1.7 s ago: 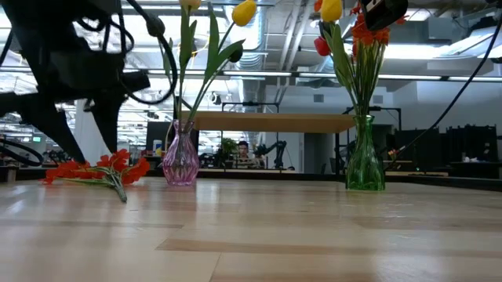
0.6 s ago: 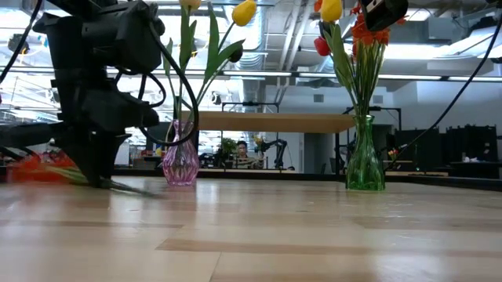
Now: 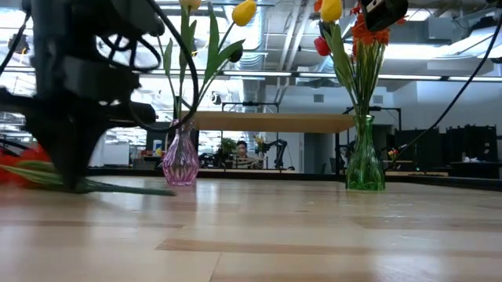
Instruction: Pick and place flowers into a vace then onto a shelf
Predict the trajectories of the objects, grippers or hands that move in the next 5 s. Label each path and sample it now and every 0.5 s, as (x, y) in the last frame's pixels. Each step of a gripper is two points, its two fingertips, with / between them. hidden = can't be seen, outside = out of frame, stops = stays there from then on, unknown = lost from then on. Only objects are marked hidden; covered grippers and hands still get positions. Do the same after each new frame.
red flower bunch: (47, 174) (48, 112) (49, 74) hidden hidden hidden hidden hidden hidden hidden hidden
robot's left gripper: (71, 187)/(71, 187) (57, 133)/(56, 133) outside outside outside outside outside outside outside outside outside

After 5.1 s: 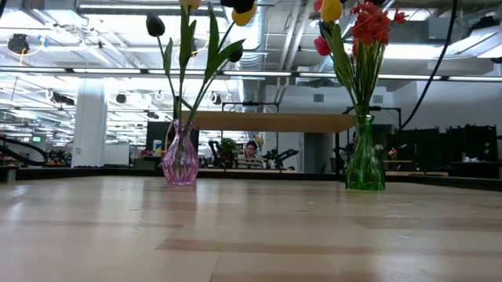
red flower bunch: hidden hidden hidden hidden (89, 3) (100, 9) (129, 20) (101, 18) (73, 16) hidden hidden

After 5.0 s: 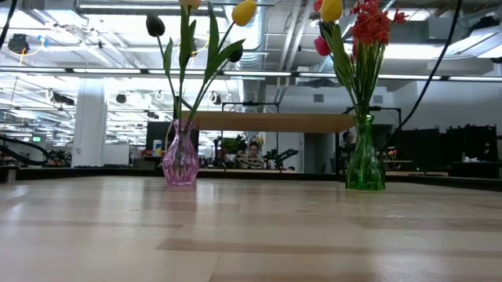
red flower bunch: hidden hidden (152, 8) (166, 22) (180, 24) (180, 27) (180, 29) (186, 30) (182, 25) stops
robot's left gripper: outside outside outside outside outside (192, 6)/(192, 6) (192, 9)/(192, 9) (195, 7)/(195, 7) outside outside (191, 4)/(191, 4)

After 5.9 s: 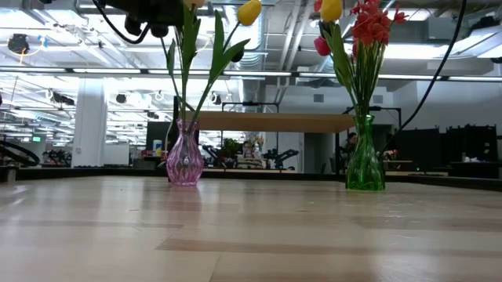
red flower bunch: (183, 29) (183, 30) (183, 31) (182, 32) (181, 33) (180, 33) (179, 34) (179, 35) (181, 37) (183, 39) (185, 42)
robot's left gripper: (196, 21)/(196, 21) (197, 20)/(200, 18) (193, 23)/(201, 16) (188, 15)/(195, 7) (188, 14)/(193, 8) (192, 10)/(193, 9) (191, 15)/(191, 15) (191, 21)/(191, 21) (194, 27)/(194, 27) (196, 33)/(196, 33) (200, 44)/(200, 44)

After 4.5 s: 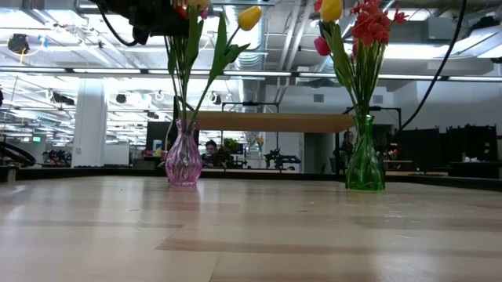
red flower bunch: (183, 39) (185, 42) (186, 45) (186, 47) (187, 49) (187, 51) (189, 55) (189, 55) (187, 54) stops
robot's left gripper: (196, 33)/(196, 33) (200, 44)/(200, 44) (199, 47)/(199, 47) (199, 52)/(199, 52) (201, 55)/(201, 55) (198, 61)/(198, 61) (201, 75)/(202, 75) (202, 71)/(203, 70) (192, 71)/(197, 67) (180, 58)/(184, 51) (174, 39)/(174, 26)

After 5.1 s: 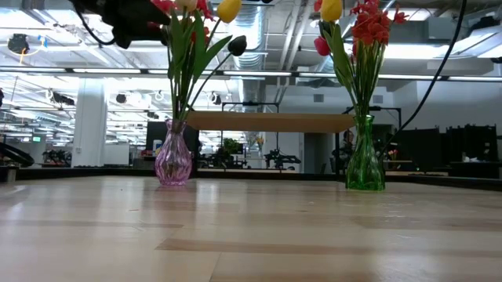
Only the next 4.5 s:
robot's left gripper: (170, 38)/(171, 25) (158, 21)/(156, 4) outside outside outside outside outside outside outside outside
robot's right gripper: outside outside outside outside outside outside outside outside outside (387, 78)/(387, 78)

